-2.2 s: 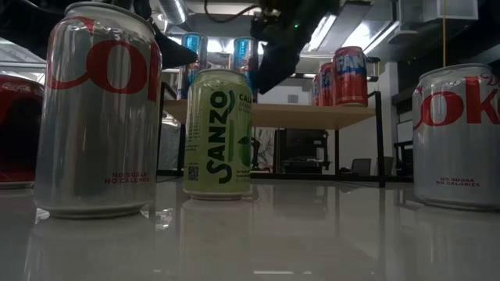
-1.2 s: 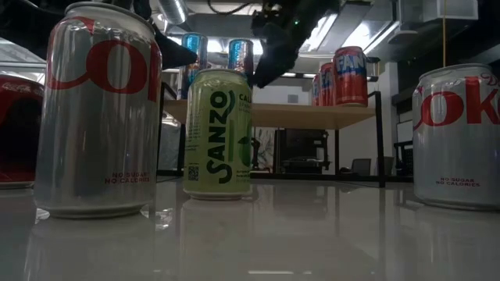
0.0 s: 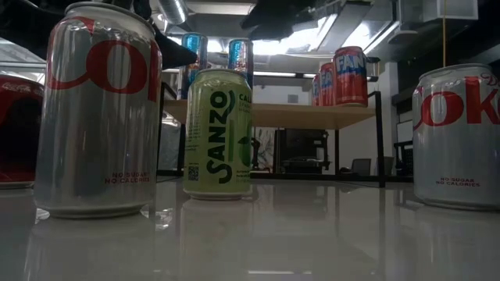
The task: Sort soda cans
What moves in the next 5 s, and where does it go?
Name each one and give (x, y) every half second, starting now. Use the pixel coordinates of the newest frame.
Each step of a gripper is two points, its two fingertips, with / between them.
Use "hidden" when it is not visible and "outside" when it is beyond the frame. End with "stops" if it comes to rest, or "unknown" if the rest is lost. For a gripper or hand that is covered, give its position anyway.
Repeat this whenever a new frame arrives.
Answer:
slim blue and silver can: (241, 70) (241, 70) (241, 70) (239, 69) (234, 64) (227, 62) (223, 66) stops
robot's right gripper: (241, 27)/(248, 39) (236, 30)/(243, 42) (233, 42)/(240, 52) (233, 45)/(238, 54) (230, 39)/(233, 48) (222, 31)/(225, 41) (219, 38)/(222, 47) (218, 38)/(221, 47) (218, 38)/(221, 47) (219, 36)/(222, 47) (243, 12)/(245, 26)

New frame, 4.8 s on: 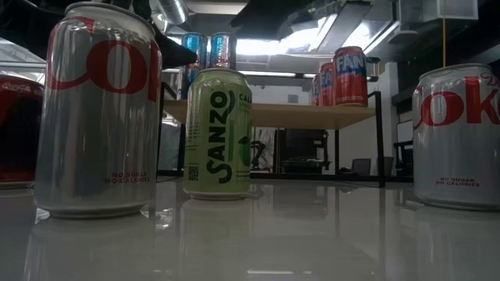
robot's right gripper: (231, 23)/(235, 35) outside/(266, 23) outside/(314, 12) outside outside outside outside outside/(413, 12) (478, 33)/(432, 64) (481, 88)/(434, 104) (478, 103)/(430, 115)

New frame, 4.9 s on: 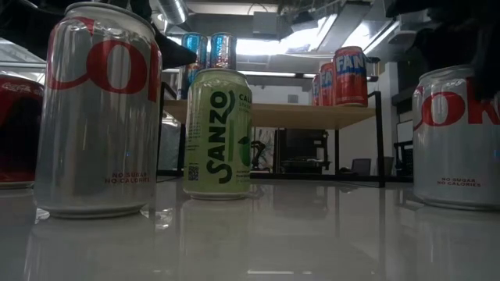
silver Diet Coke can: (461, 137) (459, 137) (409, 112) (358, 88) (308, 63) (308, 69) (308, 76) stops
robot's right gripper: (481, 105)/(433, 116) (464, 102)/(430, 113) (362, 28)/(353, 60) (305, 1)/(306, 23) (309, 40)/(309, 52) (304, 59)/(303, 69) (305, 61)/(303, 72) (305, 48)/(304, 60) outside outside/(315, 8) (318, 68)/(318, 62)

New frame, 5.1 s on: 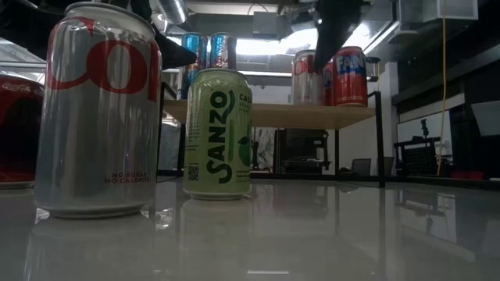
silver Diet Coke can: (308, 78) (304, 80) (298, 83) (298, 83) (299, 84) (300, 85) stops
robot's left gripper: (195, 59)/(195, 59) (195, 59)/(195, 59) (195, 60)/(195, 60) (195, 60)/(195, 60) (195, 60)/(195, 60) (195, 60)/(195, 60) (195, 60)/(195, 60) (196, 57)/(196, 57) (196, 43)/(192, 29) (196, 48)/(192, 32) (196, 50)/(191, 34)
robot's right gripper: (314, 74)/(316, 68) (304, 85)/(312, 78) (296, 87)/(308, 81) (288, 80)/(300, 77) (276, 75)/(292, 74) (281, 83)/(297, 81) (273, 81)/(289, 82) (255, 53)/(267, 67) outside/(242, 17) outside outside/(129, 2)

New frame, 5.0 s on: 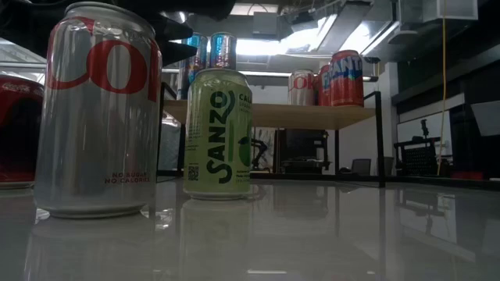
silver Diet Coke can: (100, 112) (100, 112) (99, 111) (92, 109) (107, 75) (187, 22) (268, 6) (283, 46) (286, 73) stops
robot's left gripper: (196, 50)/(191, 34) (196, 50)/(191, 35) (195, 52)/(191, 36) (194, 61)/(189, 47) (192, 68)/(187, 55) (192, 69)/(187, 55) (192, 70)/(188, 57) stops
robot's right gripper: outside/(129, 2) outside/(129, 30) (74, 17)/(113, 58) (64, 64)/(107, 88) (68, 49)/(103, 75) outside outside (269, 26)/(288, 34) (270, 57)/(290, 61) (269, 65)/(289, 68) (269, 65)/(288, 68)

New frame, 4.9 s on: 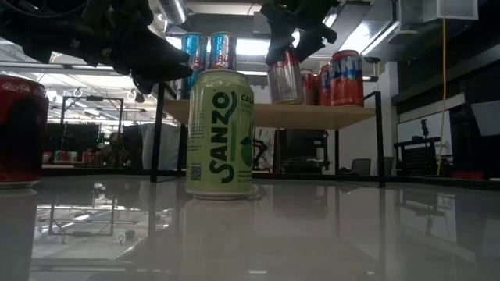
silver Diet Coke can: (285, 74) (285, 74) (285, 74) (285, 73) (285, 73) (286, 74) (289, 76) (292, 77) (295, 79) stops
robot's right gripper: (269, 65)/(288, 68) (269, 65)/(288, 68) (269, 65)/(289, 68) (267, 64)/(291, 68) (272, 34)/(295, 44) outside/(252, 9) (241, 18)/(261, 42) (253, 42)/(275, 56) (257, 48)/(281, 60) (261, 52)/(285, 61) (247, 29)/(271, 45)

